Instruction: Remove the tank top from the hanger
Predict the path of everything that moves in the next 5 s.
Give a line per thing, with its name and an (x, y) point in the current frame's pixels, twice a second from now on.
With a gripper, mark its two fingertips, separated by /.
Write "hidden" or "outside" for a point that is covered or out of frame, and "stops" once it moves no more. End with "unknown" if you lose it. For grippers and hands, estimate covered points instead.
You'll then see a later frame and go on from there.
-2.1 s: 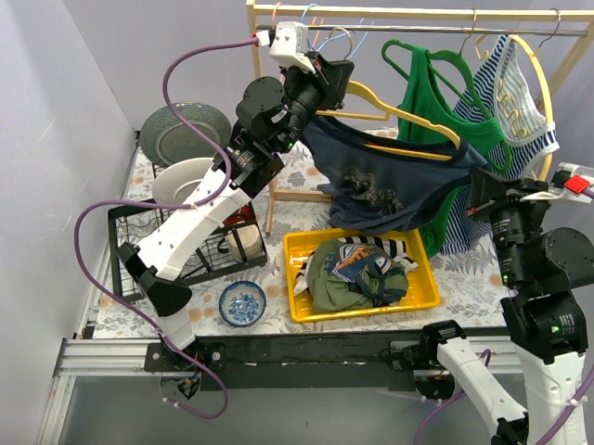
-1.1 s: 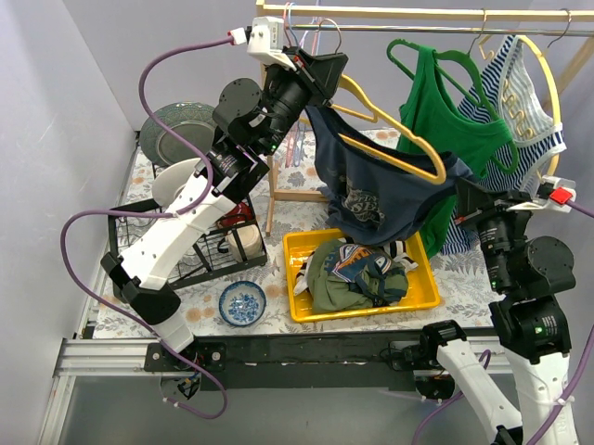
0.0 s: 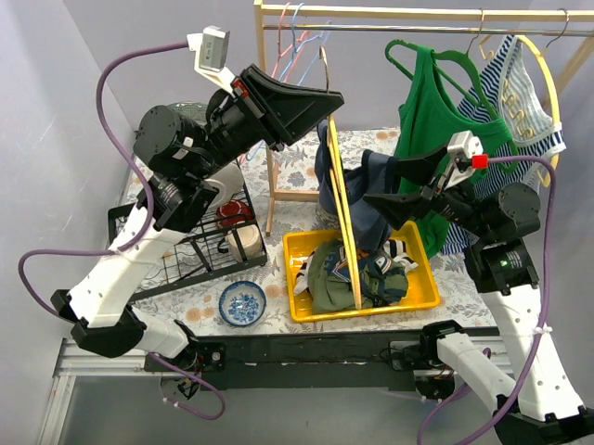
navy printed tank top: (357, 190) (359, 191) (361, 190) (358, 189) (378, 156) (380, 181) (371, 239) (361, 209) (356, 194) (352, 191) (352, 217)
yellow plastic hanger: (343, 204) (341, 204) (331, 204) (282, 235) (235, 250) (216, 250) (214, 243) (221, 235) (224, 230) stops
robot's left gripper: (342, 94)/(342, 94) (361, 90)/(361, 90) (364, 95)/(364, 95) (333, 144)/(333, 144) (263, 176)/(263, 176) (226, 162)/(226, 162) (226, 152)/(226, 152) (231, 144)/(231, 144) (237, 136)/(237, 136) (235, 131)/(235, 131) (226, 133)/(226, 133)
robot's right gripper: (364, 193)/(383, 162) (347, 200)/(363, 171) (356, 168)/(357, 168) (373, 138)/(373, 138) (390, 92)/(390, 92) (475, 71)/(475, 71) (378, 110)/(378, 110) (382, 75)/(382, 75) (363, 66)/(363, 66) (369, 43)/(369, 43) (390, 133)/(390, 133)

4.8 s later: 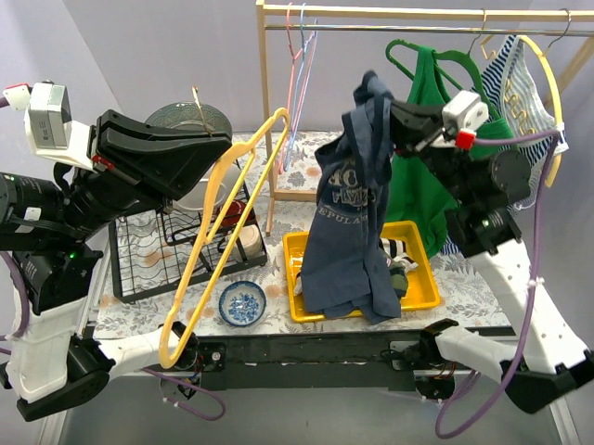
navy printed tank top: (352, 209) (352, 231) (352, 253) (353, 274) (354, 275) (354, 275) (354, 275) (354, 272) stops
robot's left gripper: (229, 132)/(229, 132) (225, 136)/(225, 136) (226, 142)/(226, 142) (224, 143)/(224, 143) (221, 144)/(221, 144) (223, 147)/(223, 147) (222, 146)/(222, 146) (220, 144)/(220, 144) (211, 147)/(211, 147) stops
robot's right gripper: (377, 97)/(377, 97) (388, 191)/(388, 191) (375, 258)/(375, 258) (374, 254)/(389, 259) (389, 229)/(410, 233) (357, 286)/(371, 285) (363, 282)/(382, 282) (373, 278)/(377, 278) (379, 254)/(382, 254) (369, 269)/(390, 271) (381, 261)/(399, 263)

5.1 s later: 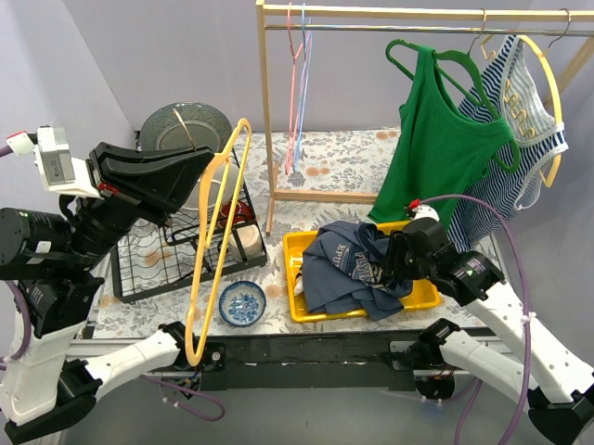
yellow plastic hanger: (216, 229) (225, 224) (242, 216) (259, 209) (309, 188) (331, 175) (340, 167) (342, 163) (341, 160) (341, 156) (347, 158)
robot's left gripper: (211, 144)/(211, 144) (220, 140)/(220, 140) (226, 140)/(226, 140) (267, 121)/(267, 121) (330, 112)/(330, 112) (344, 103)/(344, 103) (354, 100)/(354, 100) (353, 98)/(353, 98) (349, 95)/(349, 95) (346, 92)/(346, 92) (354, 108)/(354, 108)
robot's right gripper: (381, 264)/(396, 265) (376, 282)/(380, 282) (371, 292)/(379, 294) (373, 266)/(396, 270) (352, 230)/(364, 225) (335, 185)/(342, 184) (327, 196)/(332, 197) (327, 195)/(330, 197) (325, 193)/(329, 196) (319, 198)/(320, 199) (332, 220)/(332, 220)

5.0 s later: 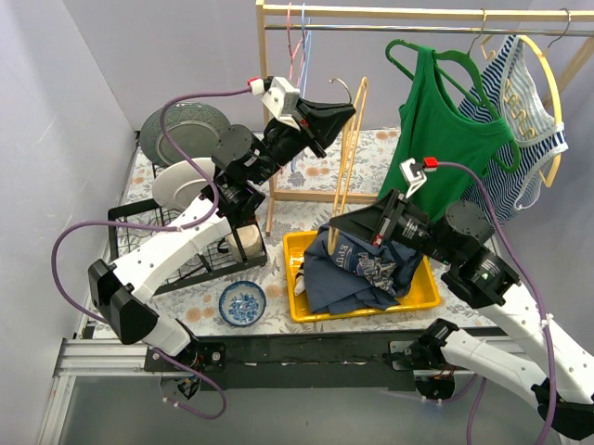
yellow plastic hanger: (347, 158) (353, 156) (357, 117) (356, 106) (355, 95) (351, 91) (341, 96) (330, 95) stops
robot's left gripper: (353, 107)/(353, 107) (335, 98)/(352, 121) (304, 106)/(330, 135) (272, 114)/(302, 146) (258, 118)/(290, 149) (246, 121)/(279, 152) (234, 121)/(268, 154) (225, 122)/(260, 155) (222, 130)/(256, 163) (214, 134)/(248, 168) (216, 137)/(250, 171)
robot's right gripper: (331, 218)/(331, 218) (339, 225)/(339, 225) (335, 188)/(335, 188) (334, 161)/(334, 161) (320, 145)/(320, 145) (313, 126)/(313, 126) (303, 131)/(303, 131) (312, 154)/(325, 160) (386, 116)/(419, 109) (444, 80)/(495, 74) (476, 116)/(509, 116)

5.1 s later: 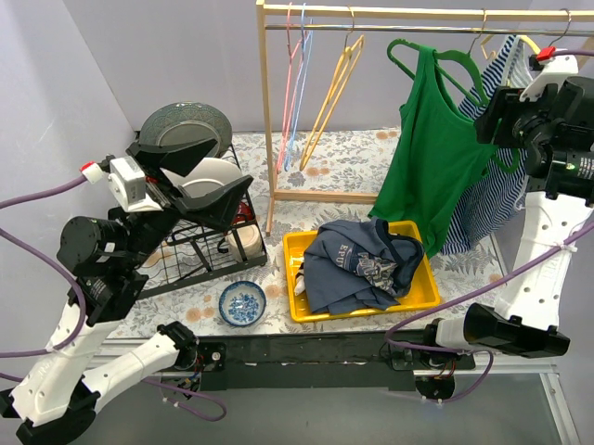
green tank top: (438, 152) (436, 158) (434, 153) (430, 148) (422, 154) (403, 167) (394, 169) (392, 173) (391, 174) (391, 173) (394, 170)
green hanger: (457, 98) (466, 105) (463, 98) (459, 88) (442, 103) (419, 123) (409, 127) (405, 132) (403, 132) (403, 129) (399, 124)
robot's left gripper: (218, 138)/(251, 171) (234, 134)/(266, 167) (241, 128)/(272, 161) (250, 117)/(282, 148) (297, 69)/(322, 92) (366, 72)/(382, 92) (399, 82)/(413, 100) (395, 69)/(412, 89) (402, 70)/(413, 83) (412, 72)/(412, 72) (400, 60)/(400, 60)
robot's right gripper: (474, 120)/(503, 120) (480, 127)/(485, 127) (482, 114)/(486, 114) (482, 108)/(487, 107) (470, 127)/(474, 126) (446, 154)/(450, 153) (438, 158)/(442, 156) (435, 160)/(438, 158) (432, 161)/(436, 158) (431, 159)/(435, 157) (454, 134)/(486, 128)

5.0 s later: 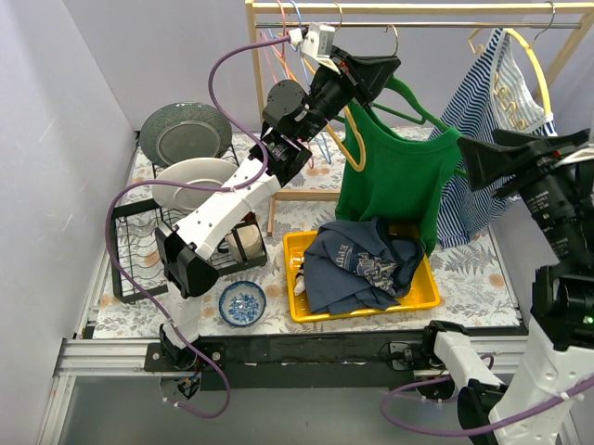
yellow plastic hanger: (329, 97) (326, 97) (324, 98) (321, 99) (321, 99) (322, 99) (321, 99) (317, 97) (320, 97) (331, 95) (326, 95)
green tank top: (394, 170) (394, 167) (394, 166) (394, 166) (396, 166) (399, 165) (406, 166) (415, 170) (406, 173) (398, 176) (395, 180)
green hanger: (398, 123) (396, 119) (394, 116) (395, 116) (395, 116) (394, 115) (391, 112) (386, 105) (388, 108) (389, 134) (382, 156)
robot's left gripper: (398, 59)/(398, 59) (391, 55)/(391, 55) (386, 52)/(386, 52) (385, 57)/(385, 57) (383, 57)/(383, 57) (383, 58)/(383, 58) (374, 51)/(374, 51) (362, 48)/(362, 48) (359, 39)/(359, 39) (359, 53)/(359, 53) (362, 74)/(362, 74)
robot's right gripper: (460, 132)/(493, 126) (463, 133)/(485, 132) (454, 132)/(473, 134) (444, 145)/(463, 147) (445, 136)/(461, 136) (453, 132)/(453, 132) (479, 134)/(479, 134) (496, 143)/(496, 143) (490, 153)/(490, 153) (453, 134)/(453, 134) (449, 124)/(449, 124)

